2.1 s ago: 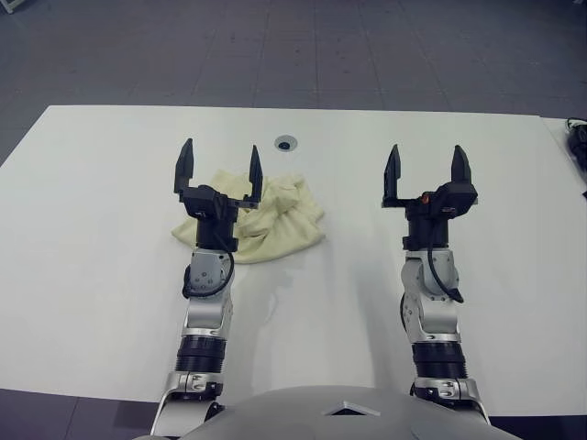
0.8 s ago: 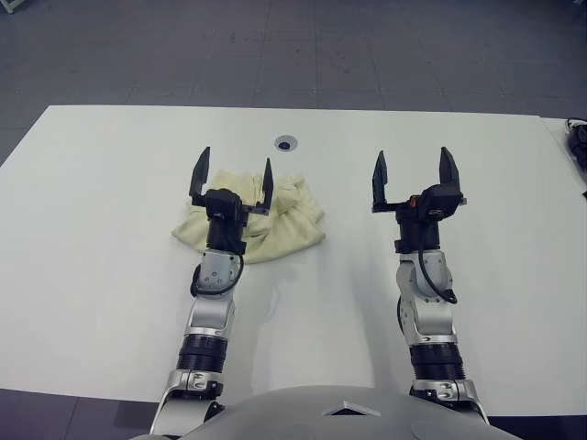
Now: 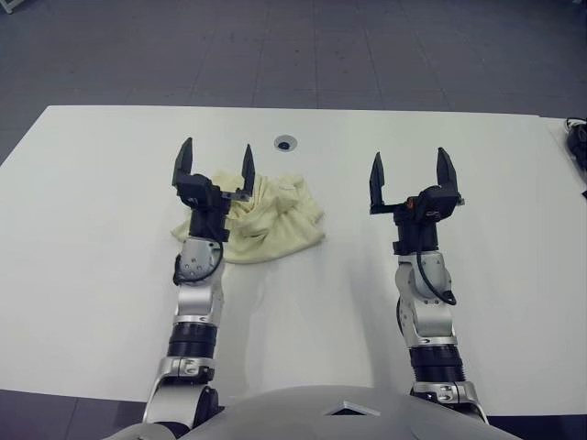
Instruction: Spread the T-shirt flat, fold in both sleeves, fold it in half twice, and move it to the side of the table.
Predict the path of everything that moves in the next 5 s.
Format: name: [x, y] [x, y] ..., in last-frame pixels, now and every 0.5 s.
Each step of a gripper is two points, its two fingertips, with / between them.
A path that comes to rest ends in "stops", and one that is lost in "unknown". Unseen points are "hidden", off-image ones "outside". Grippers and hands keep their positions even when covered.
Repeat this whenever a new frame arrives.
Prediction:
pale yellow T-shirt: [252, 220] [252, 220] [253, 221] [263, 229] [285, 248] [298, 273] [311, 297] [316, 307] stops
left gripper: [191, 137]/[249, 143] [225, 143]/[253, 175] [241, 179]/[255, 210] [251, 201]/[259, 229] [276, 218]/[281, 249] [283, 240]/[298, 271] [289, 263]/[315, 293] [287, 244]/[318, 276] [255, 192]/[293, 229] [239, 205]/[269, 250] [259, 247]/[272, 298]
right gripper: [378, 151]/[440, 147] [376, 149]/[438, 144] [367, 149]/[428, 143] [359, 149]/[420, 140] [356, 147]/[417, 138] [358, 144]/[421, 135] [360, 140]/[424, 132] [362, 137]/[429, 129] [366, 136]/[434, 128] [370, 136]/[438, 130] [373, 138]/[442, 131]

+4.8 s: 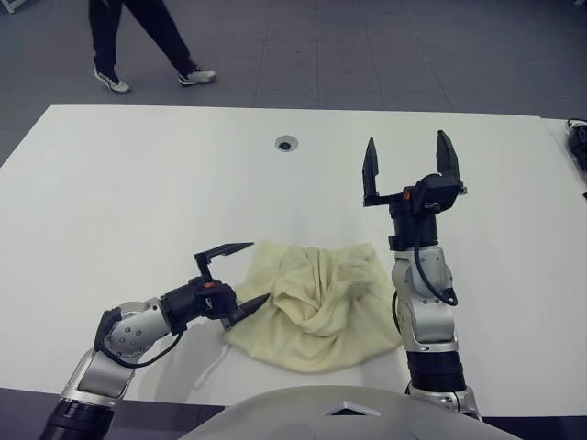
left gripper: [254, 243]/[271, 293] [265, 252]/[274, 303] [274, 260]/[277, 307] [279, 266]/[278, 303] [283, 275]/[280, 300] [286, 283]/[282, 297] [290, 291]/[286, 298] [293, 293]/[289, 300] [297, 286]/[293, 293] stops
right gripper: [371, 137]/[440, 130] [374, 139]/[443, 132] [376, 140]/[445, 134] [375, 140]/[445, 133] [375, 141]/[444, 133] [374, 142]/[443, 134] [374, 158]/[436, 138] [355, 238]/[381, 182] [349, 292]/[348, 244] [344, 297]/[341, 269] [341, 297]/[341, 283]

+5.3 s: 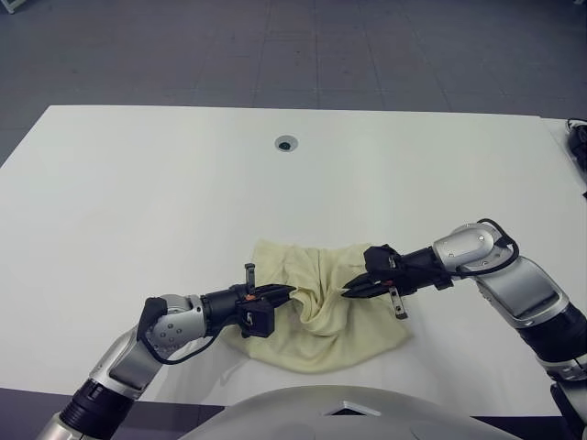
pale yellow T-shirt: [316, 307] [318, 303] [319, 303] [320, 303] [321, 269] [322, 214] [323, 159] [321, 258] [323, 268] [326, 286] [325, 293]
left gripper: [296, 288]/[293, 294] [273, 257]/[270, 266] [267, 290]/[264, 299] [260, 324]/[257, 332] [263, 297]/[261, 305] [273, 228]/[270, 236] [283, 160]/[280, 168] [239, 330]/[241, 337] [240, 345]/[239, 353] [234, 355]/[232, 365] [238, 335]/[233, 363]
right gripper: [341, 294]/[343, 287] [383, 254]/[388, 246] [374, 296]/[378, 288] [365, 338]/[368, 330] [362, 316]/[365, 309] [362, 252]/[365, 246] [362, 187]/[366, 182] [397, 333]/[394, 325] [388, 356]/[386, 349] [389, 386]/[386, 377] [384, 381]/[381, 360]

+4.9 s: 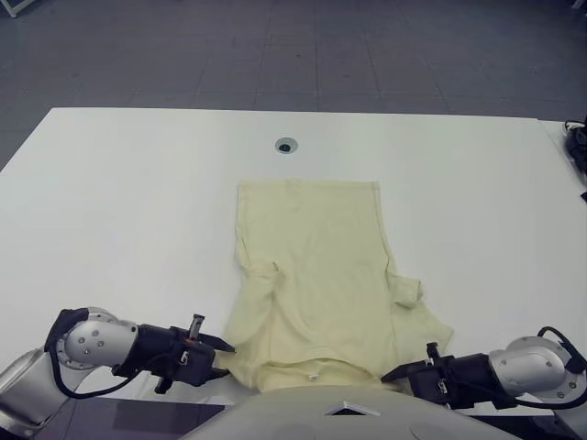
pale yellow T-shirt: [326, 291] [325, 297] [325, 297] [326, 294] [338, 290] [348, 291] [347, 293] [345, 293] [343, 293] [340, 292] [336, 292]
left gripper: [236, 350]/[230, 371] [246, 277]/[245, 328] [267, 258]/[271, 315] [261, 266]/[264, 319] [249, 256]/[259, 307] [231, 253]/[249, 301] [240, 266]/[254, 320] [243, 262]/[256, 317] [242, 249]/[256, 300] [240, 236]/[256, 283] [226, 241]/[240, 289]
right gripper: [384, 392]/[381, 379] [383, 337]/[382, 288] [348, 272]/[367, 226] [341, 244]/[360, 203] [374, 243]/[390, 200] [381, 248]/[397, 205] [373, 252]/[390, 209] [369, 268]/[385, 222] [367, 293]/[380, 243] [365, 318]/[376, 264] [371, 289]/[393, 234]

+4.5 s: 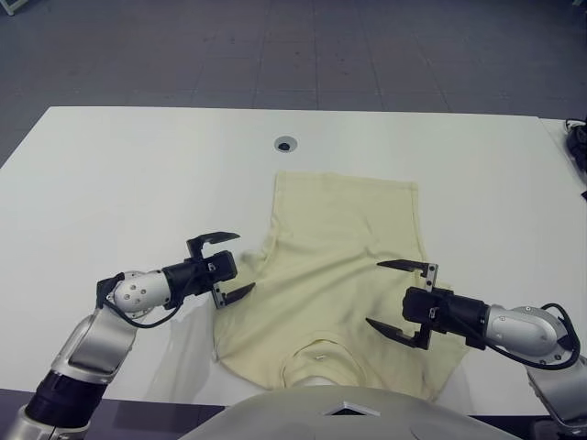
left gripper: [240, 236]/[256, 283] [226, 241]/[240, 289] [212, 236]/[227, 285] [199, 206]/[218, 258] [189, 247]/[182, 301] [204, 273]/[194, 316] [210, 292]/[203, 312] [216, 302]/[210, 310] [227, 302]/[222, 308] [257, 305]/[254, 310] [276, 302]/[272, 308]
right gripper: [365, 318]/[376, 264] [371, 289]/[393, 234] [374, 264]/[407, 210] [369, 257]/[405, 206] [364, 257]/[403, 210] [364, 260]/[402, 211] [365, 262]/[401, 213] [364, 263]/[400, 215] [362, 264]/[399, 215] stops

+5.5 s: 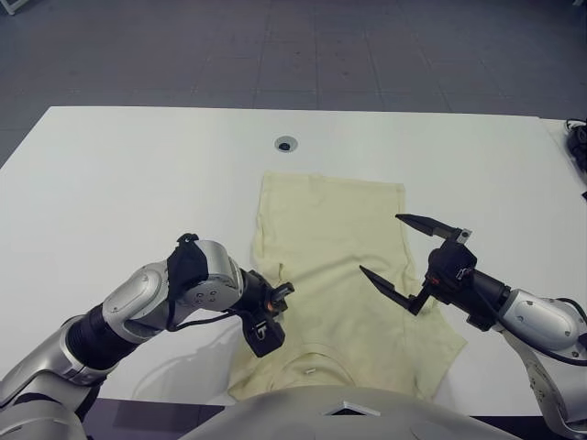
left gripper: [288, 303]/[284, 311] [302, 229]/[290, 262] [296, 227]/[282, 274] [287, 259]/[271, 309] [291, 272]/[272, 320] [300, 276]/[281, 325] [305, 276]/[285, 324] [239, 158]/[283, 202] [225, 157]/[278, 181] [231, 160]/[283, 187] [237, 163]/[288, 193]
right gripper: [359, 266]/[394, 215] [361, 266]/[397, 216] [361, 266]/[398, 216] [360, 267]/[397, 216] [360, 267]/[396, 216] [360, 266]/[396, 215] [360, 265]/[396, 213] [428, 303]/[454, 247] [464, 363]/[469, 304] [462, 355]/[462, 316] [460, 347]/[455, 328]

